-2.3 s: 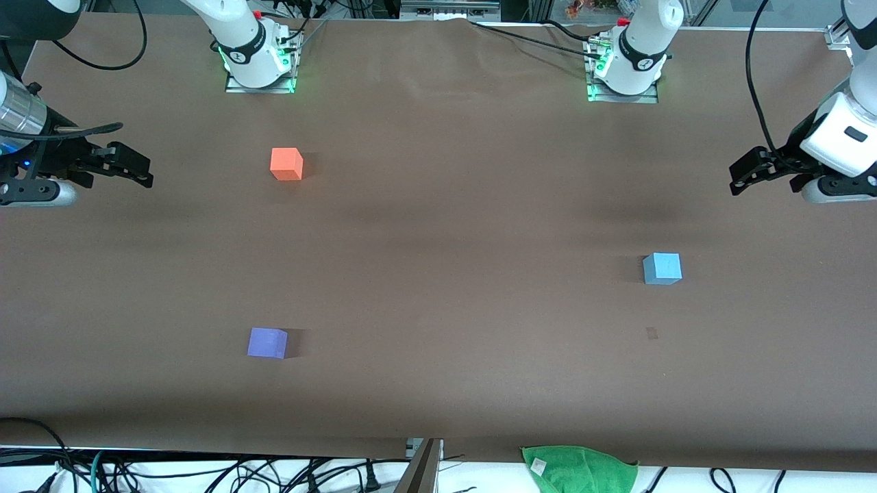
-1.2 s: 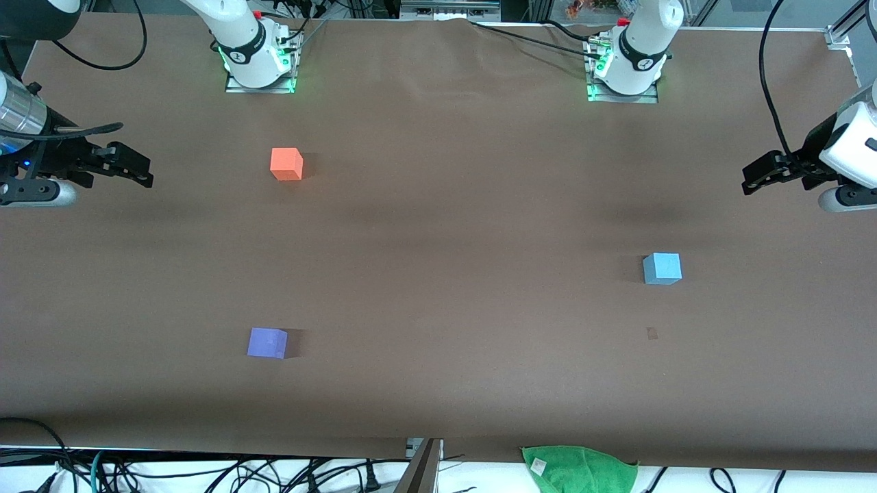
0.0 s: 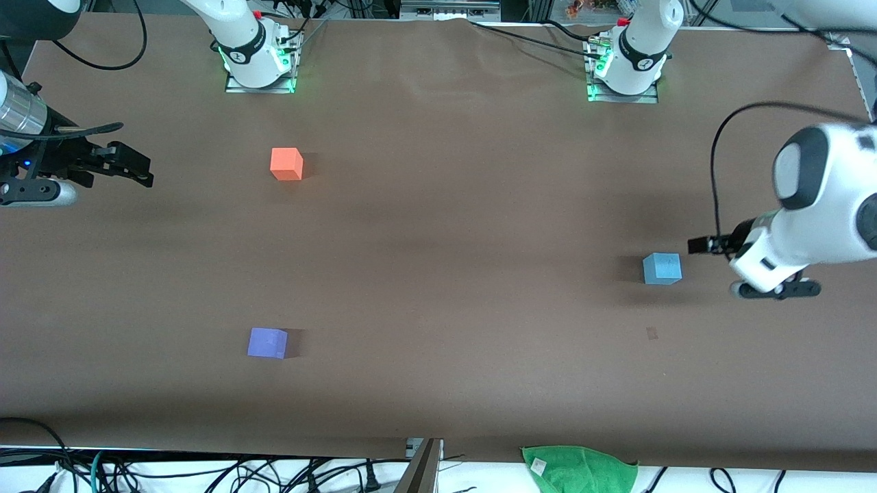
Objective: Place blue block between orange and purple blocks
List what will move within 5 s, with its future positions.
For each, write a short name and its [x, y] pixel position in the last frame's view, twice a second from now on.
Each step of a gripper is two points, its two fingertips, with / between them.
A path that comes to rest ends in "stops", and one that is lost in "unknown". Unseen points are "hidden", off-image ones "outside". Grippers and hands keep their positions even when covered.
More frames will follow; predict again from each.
light blue block: [662, 268] [662, 268] [662, 268] [658, 269] [647, 268] [580, 251] hidden hidden [504, 240] stops
robot's left gripper: [692, 248]/[737, 246] [668, 283]/[707, 286] [653, 272]/[689, 275] [649, 267]/[676, 270] [642, 265]/[663, 270] [537, 231]/[559, 236] [497, 229]/[517, 233] [490, 233]/[517, 238] [539, 219]/[580, 228] [634, 209]/[687, 215] [641, 215]/[695, 221]
robot's right gripper: [94, 182]/[149, 182] [94, 182]/[149, 182] [94, 182]/[149, 182] [94, 182]/[149, 182] [94, 182]/[149, 182] [101, 186]/[155, 185] [119, 204]/[168, 204] [128, 215]/[176, 212] [144, 219]/[191, 215] [233, 220]/[278, 212] [369, 223]/[410, 223]

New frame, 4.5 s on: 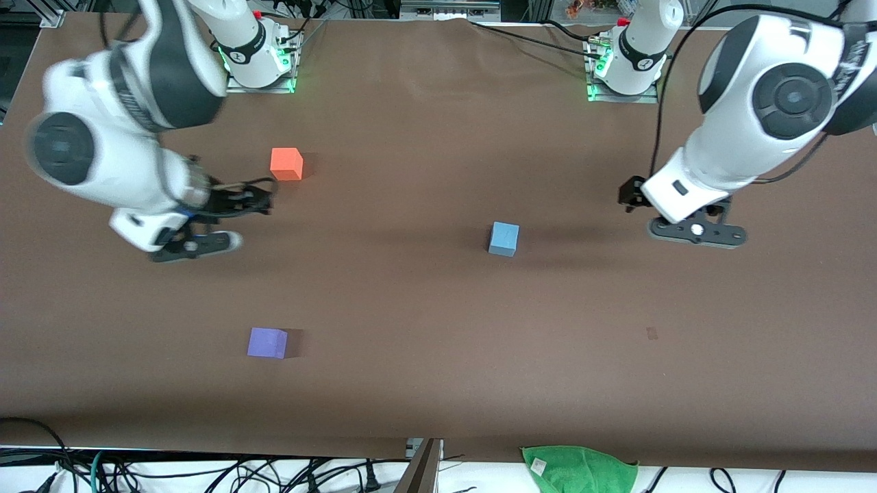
light blue block: [504, 240] [504, 240] [504, 240] [504, 240] [498, 243] [490, 248] [449, 249] [370, 246] [291, 243] [277, 248] [277, 250]
robot's left gripper: [630, 207]/[681, 214] [640, 213]/[694, 220] [664, 239]/[720, 244] [675, 214]/[734, 218] [687, 198]/[744, 200] [690, 199]/[746, 200] [689, 203]/[745, 203] stops
robot's right gripper: [221, 219]/[266, 210] [359, 224]/[401, 223] [444, 221]/[481, 227] [483, 234]/[517, 243] [490, 233]/[522, 240] [493, 241]/[513, 245] [445, 252]/[467, 255] [331, 259]/[353, 258] [266, 245]/[286, 243] [263, 249]/[282, 248] [266, 250]/[285, 250]

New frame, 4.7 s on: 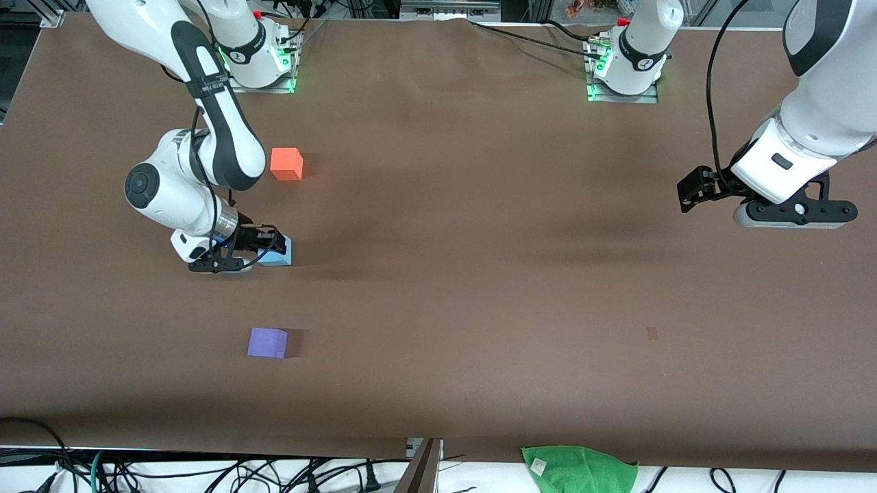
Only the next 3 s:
robot's left gripper: [683, 207]/[738, 208] [692, 207]/[748, 208] [694, 204]/[750, 204] [700, 203]/[758, 204] stops
robot's right gripper: [264, 251]/[283, 251] [266, 250]/[284, 251] [262, 249]/[289, 250] [258, 243]/[290, 242] [212, 225]/[252, 219] [143, 173]/[194, 163] [123, 175]/[176, 166]

